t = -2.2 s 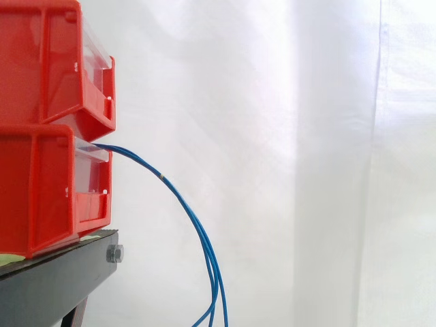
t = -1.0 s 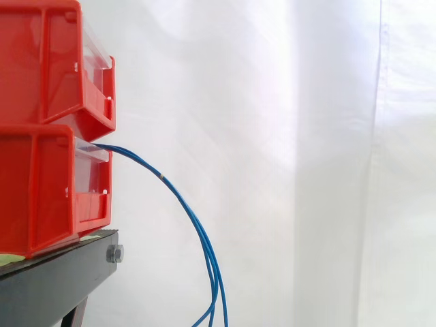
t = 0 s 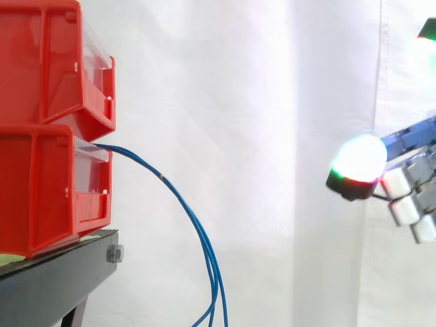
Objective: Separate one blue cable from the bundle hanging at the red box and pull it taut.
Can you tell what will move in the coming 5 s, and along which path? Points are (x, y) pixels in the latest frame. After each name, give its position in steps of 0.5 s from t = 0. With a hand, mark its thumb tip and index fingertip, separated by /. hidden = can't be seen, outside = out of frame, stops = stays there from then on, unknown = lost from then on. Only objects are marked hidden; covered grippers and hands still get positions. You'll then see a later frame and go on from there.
single blue cable: (189, 211) (189, 211) (189, 211) (189, 211) (189, 211) (191, 210) (195, 209) (195, 208) (200, 203) (207, 197) (216, 190)
tied blue cable bundle: (189, 210) (189, 210) (189, 210) (189, 210) (189, 210) (191, 209) (194, 209) (194, 208) (201, 203) (208, 197) (218, 190)
five-fingered robot hand: (422, 72)/(361, 146) (375, 99)/(307, 158) (313, 137)/(245, 193) (251, 174)/(183, 229) (233, 172)/(159, 229) (230, 169)/(158, 219) (228, 171)/(164, 208) (230, 172)/(170, 203) (227, 157)/(166, 186) (225, 158)/(166, 173) (225, 169)/(177, 168)

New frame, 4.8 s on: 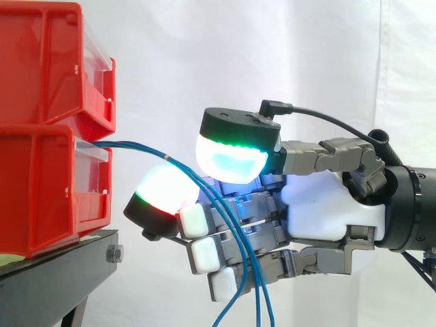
single blue cable: (212, 193) (223, 184) (234, 171) (241, 163) (243, 166) (247, 156) (245, 152) (245, 151) (245, 151) (246, 150) (249, 147)
tied blue cable bundle: (213, 193) (225, 185) (234, 170) (241, 163) (243, 164) (247, 155) (245, 150) (245, 150) (246, 149) (247, 148) (249, 146)
five-fingered robot hand: (224, 176)/(172, 170) (225, 159)/(185, 166) (232, 138)/(200, 155) (244, 154)/(212, 149) (250, 144)/(215, 152) (253, 151)/(220, 143) (260, 153)/(221, 141) (258, 151)/(220, 140) (257, 149)/(220, 139) (258, 148)/(222, 139) (261, 147)/(228, 139)

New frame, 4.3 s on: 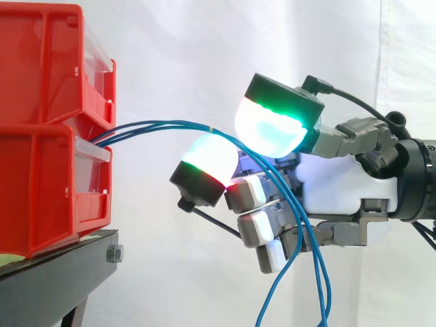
single blue cable: (245, 151) (248, 148) (251, 146) (253, 144) (255, 144) stops
tied blue cable bundle: (246, 149) (248, 147) (251, 145) (253, 143) (255, 143) (258, 143) (261, 145) (262, 145) (261, 143) stops
five-fingered robot hand: (256, 148)/(219, 139) (260, 147)/(225, 139) (263, 146)/(231, 139) (264, 145)/(237, 139) (258, 140)/(241, 141) (256, 130)/(243, 142) (255, 122)/(245, 142) (250, 129)/(245, 142) (252, 133)/(245, 140) (259, 139)/(245, 139) (265, 141)/(243, 141)

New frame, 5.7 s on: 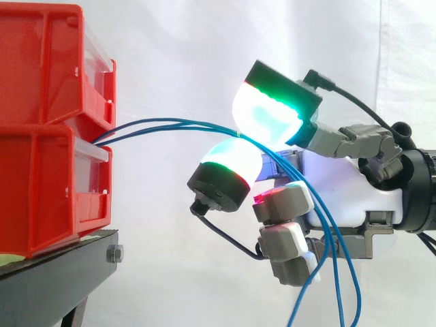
single blue cable: (258, 145) (259, 146) (260, 146) (260, 146) (260, 146) (260, 146) (254, 149) (249, 156) stops
tied blue cable bundle: (260, 146) (260, 147) (261, 147) (261, 146) (261, 146) (261, 147) (255, 149) (251, 155) (249, 158) stops
five-fingered robot hand: (253, 137)/(240, 142) (256, 139)/(244, 144) (256, 134)/(245, 143) (258, 138)/(246, 143) (260, 140)/(247, 144) (260, 140)/(247, 144) (256, 144)/(238, 144) (253, 140)/(225, 149) (253, 149)/(225, 153) (253, 154)/(226, 154) (254, 155)/(228, 153)

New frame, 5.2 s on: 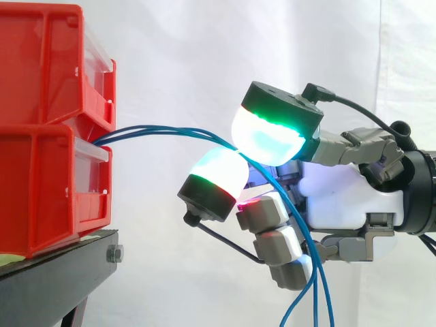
single blue cable: (247, 157) (247, 157) (245, 159) (244, 161) (243, 168) (242, 176) (241, 177) (242, 174) (250, 168) (270, 151) (266, 145)
tied blue cable bundle: (246, 158) (247, 157) (244, 160) (242, 161) (241, 169) (240, 176) (240, 177) (240, 174) (251, 168) (276, 155) (269, 151)
five-fingered robot hand: (254, 156)/(228, 153) (250, 144)/(229, 152) (255, 163)/(232, 158) (265, 179)/(233, 161) (266, 189)/(235, 171) (267, 198)/(237, 181) (262, 191)/(237, 182) (253, 171)/(236, 176) (268, 174)/(246, 171) (285, 155)/(264, 153) (284, 155)/(264, 150)

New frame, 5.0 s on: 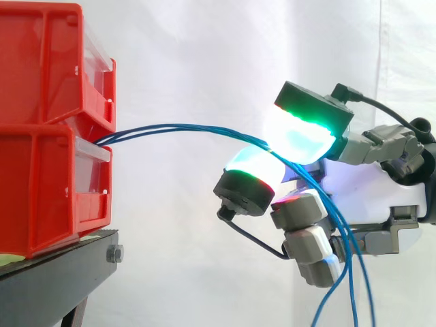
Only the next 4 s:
single blue cable: (266, 145) (266, 146) (262, 148) (263, 150) (262, 146) (250, 143) (255, 146) (254, 146) (251, 144)
tied blue cable bundle: (269, 151) (270, 154) (257, 157) (256, 161) (246, 169) (201, 196) (203, 197) (202, 198) (199, 199)
five-fingered robot hand: (284, 155)/(264, 150) (287, 159)/(264, 151) (298, 182)/(257, 154) (284, 160)/(256, 157) (285, 162)/(258, 154) (285, 152)/(256, 152) (269, 151)/(260, 154) (269, 142)/(258, 154) (267, 145)/(257, 155)

